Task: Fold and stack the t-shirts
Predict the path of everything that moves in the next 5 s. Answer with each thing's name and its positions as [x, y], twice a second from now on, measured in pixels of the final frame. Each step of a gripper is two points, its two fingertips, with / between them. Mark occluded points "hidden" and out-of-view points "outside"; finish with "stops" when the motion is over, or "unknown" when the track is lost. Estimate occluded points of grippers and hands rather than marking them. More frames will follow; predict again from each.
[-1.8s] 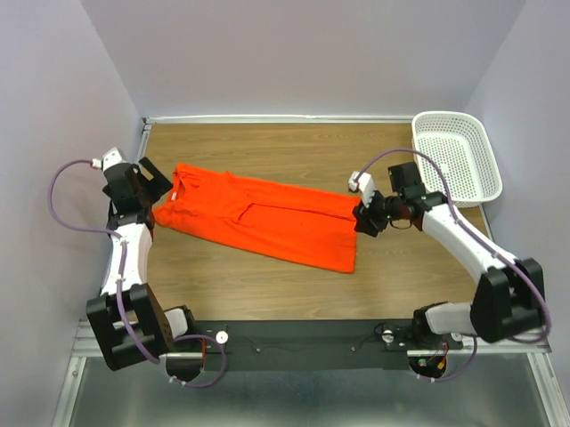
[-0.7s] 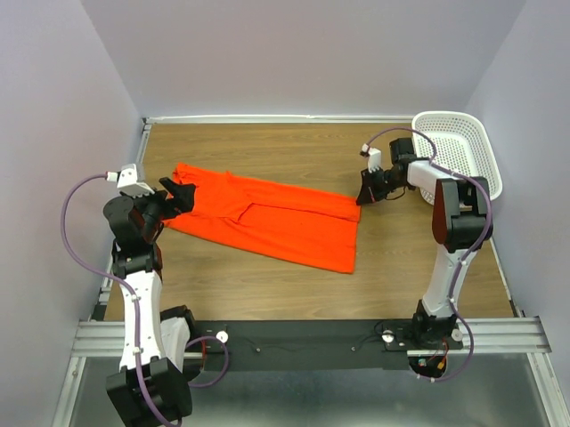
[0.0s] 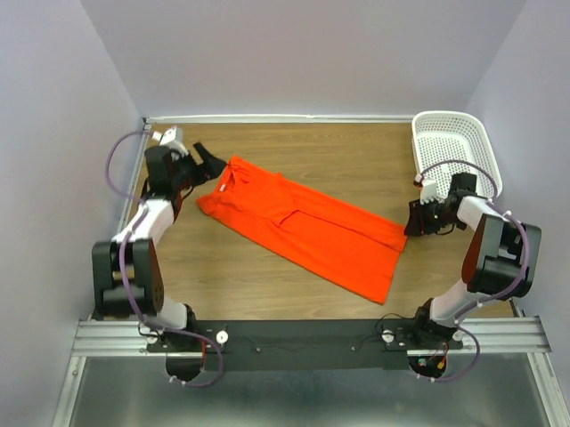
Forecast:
orange t-shirt: [305, 229] [305, 229] [305, 229] [301, 226] [295, 218] [294, 216] [294, 216] [294, 216] [294, 216] [294, 221] [298, 226]
robot's left gripper: [205, 168]/[224, 162] [214, 163]/[230, 159] [227, 164]/[237, 163] [232, 161]/[232, 161] [220, 146]/[233, 143] [175, 130]/[191, 122] [177, 201]/[190, 187] [185, 202]/[192, 189] [192, 189]/[197, 181] [191, 176]/[192, 174] [190, 165]/[197, 157]
robot's right gripper: [404, 232]/[412, 229] [403, 220]/[414, 213] [399, 222]/[409, 216] [399, 226]/[410, 221] [395, 226]/[405, 219] [367, 208]/[373, 198] [356, 206]/[362, 198] [358, 209]/[362, 203] [359, 210]/[360, 209] [361, 223]/[361, 223] [358, 241]/[370, 229]

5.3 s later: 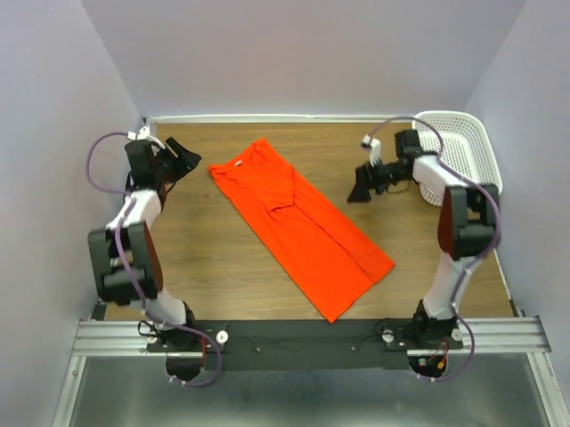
orange t-shirt: [300, 229] [300, 229] [300, 229] [300, 229] [315, 217] [323, 211] stops
robot's left gripper: [187, 165]/[200, 157] [191, 191]/[210, 188] [200, 204]/[216, 201] [200, 204]/[217, 202] [214, 213]/[228, 209] [268, 240]/[282, 239] [310, 258]/[328, 281] [334, 289]/[345, 318] [330, 288]/[343, 315] [300, 226]/[321, 262] [314, 292]/[310, 317]
robot's right gripper: [346, 201]/[358, 191] [288, 175]/[301, 170] [287, 169]/[291, 170] [287, 174]/[287, 174] [311, 161]/[311, 161] [330, 158]/[347, 161] [356, 225]/[357, 197] [383, 281]/[371, 258] [387, 282]/[376, 262] [386, 277]/[375, 256] [387, 279]/[377, 261]

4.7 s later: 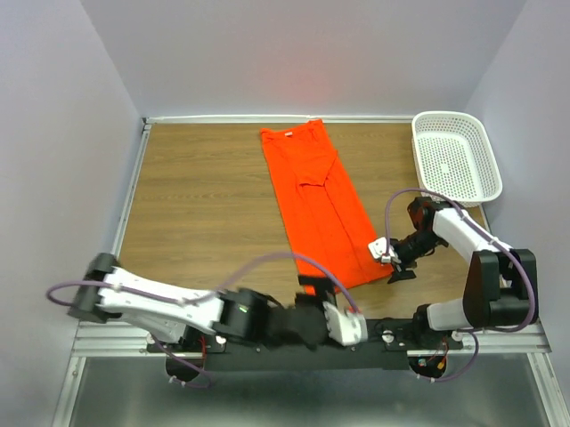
orange t-shirt: [323, 211] [323, 211] [323, 211] [323, 211] [323, 211] [323, 211] [323, 211] [323, 211] [323, 211] [321, 208] [318, 199]
robot's left gripper: [327, 277]/[333, 313] [314, 280]/[311, 304] [328, 287]/[324, 310] [326, 285]/[322, 304] [329, 289]/[326, 300] [328, 288]/[325, 298] [328, 286]/[326, 294] [326, 290]/[326, 292] [326, 291]/[326, 291] [323, 293]/[323, 293] [318, 269]/[318, 269]
robot's right gripper: [387, 282]/[377, 263] [386, 279]/[376, 262] [384, 275]/[375, 257] [384, 274]/[375, 257] [384, 273]/[375, 257] [384, 270]/[376, 254] [384, 270]/[376, 254] [386, 277]/[378, 262] [386, 280]/[380, 268] [381, 273]/[381, 273] [372, 241]/[372, 241]

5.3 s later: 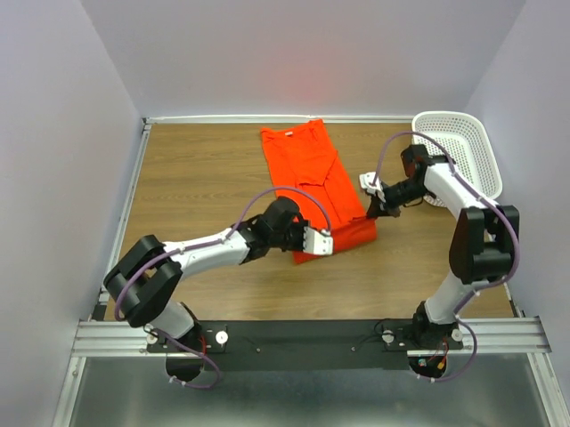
orange t-shirt: [317, 193] [313, 180] [312, 179] stops
robot's left gripper: [308, 236]/[308, 236] [290, 186]/[290, 186] [285, 183]/[285, 183] [288, 178]/[288, 178] [285, 174]/[285, 174] [286, 174]/[286, 174] [284, 170]/[285, 173] [254, 126]/[268, 150] [297, 213]/[294, 235] [304, 209]/[300, 230] [300, 206]/[296, 224]
robot's right gripper: [366, 216]/[366, 216] [344, 171]/[344, 171] [338, 169]/[338, 169] [341, 166]/[341, 166] [340, 162]/[340, 162] [340, 161]/[340, 161] [340, 160]/[341, 158] [336, 160]/[347, 142] [353, 218]/[347, 198] stops

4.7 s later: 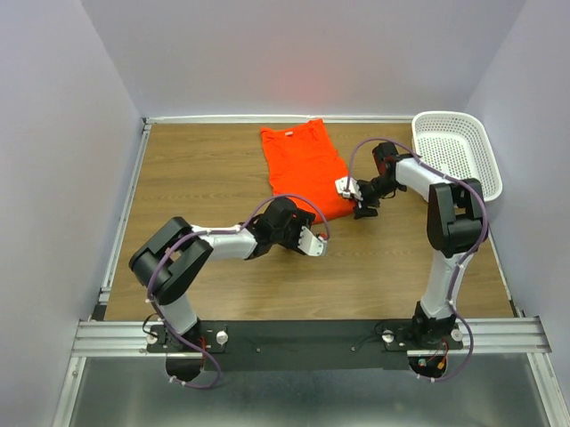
orange t-shirt: [312, 175] [311, 175] [313, 187] [325, 223] [318, 192] [311, 166] [305, 165] [307, 178] [319, 225] [322, 240] [313, 211]
robot's left gripper: [302, 211]/[298, 231] [297, 213]/[295, 221] [302, 231]/[302, 231] [323, 291]/[323, 291] [304, 225]/[304, 225] [283, 159]/[283, 159] [275, 155]/[275, 155] [311, 215]/[311, 215] [335, 289]/[335, 289] [331, 302]/[331, 302] [295, 212]/[295, 212]
robot's right gripper: [354, 218]/[349, 201] [353, 213]/[350, 203] [356, 218]/[356, 218] [381, 267]/[381, 267] [360, 197]/[360, 197] [332, 148]/[332, 148] [323, 148]/[323, 148] [346, 194]/[346, 194] [377, 272]/[377, 272] [381, 273]/[381, 273] [343, 184]/[343, 184]

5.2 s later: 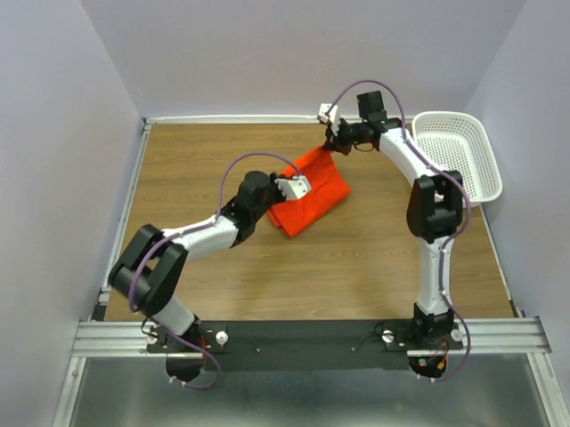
orange t-shirt: [307, 192] [300, 190] [302, 196] [316, 222] [317, 227] [313, 222] [308, 210] [305, 203] [305, 199] [304, 194] [303, 191]
robot's left gripper: [277, 178]/[277, 178] [279, 179]/[279, 179] [309, 186]/[309, 186] [328, 257]/[328, 257] [330, 277]/[330, 277] [305, 237]/[305, 237] [267, 200]/[267, 200] [266, 196]/[266, 196] [266, 188]/[266, 188] [262, 181]/[262, 181] [266, 172]/[266, 172]
robot's right gripper: [323, 148]/[323, 148] [311, 157]/[311, 157] [348, 165]/[348, 165] [373, 233]/[373, 233] [373, 229]/[373, 229] [347, 191]/[347, 191] [311, 164]/[311, 164] [308, 164]/[308, 164] [314, 163]/[314, 163] [315, 157]/[315, 157] [319, 157]/[319, 157]

